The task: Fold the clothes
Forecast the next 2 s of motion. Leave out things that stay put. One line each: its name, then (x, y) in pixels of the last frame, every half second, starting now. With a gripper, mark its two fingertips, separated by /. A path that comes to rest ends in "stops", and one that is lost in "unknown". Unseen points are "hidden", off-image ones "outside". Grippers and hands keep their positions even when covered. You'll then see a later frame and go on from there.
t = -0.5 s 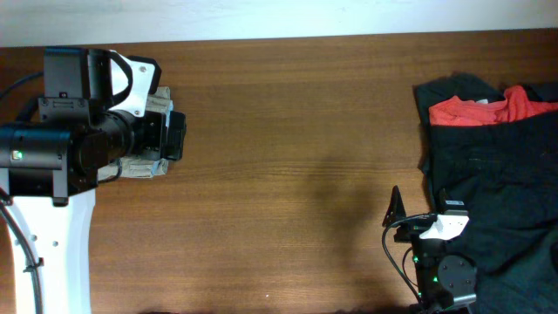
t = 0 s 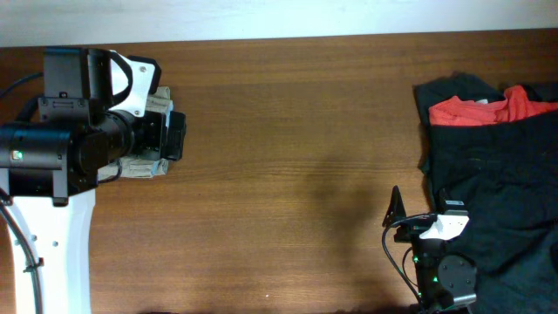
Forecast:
robot's left gripper: (127, 121)/(183, 129) (129, 150)/(186, 156) (130, 190)/(183, 189) (142, 198)/(191, 199) (142, 198)/(191, 199)

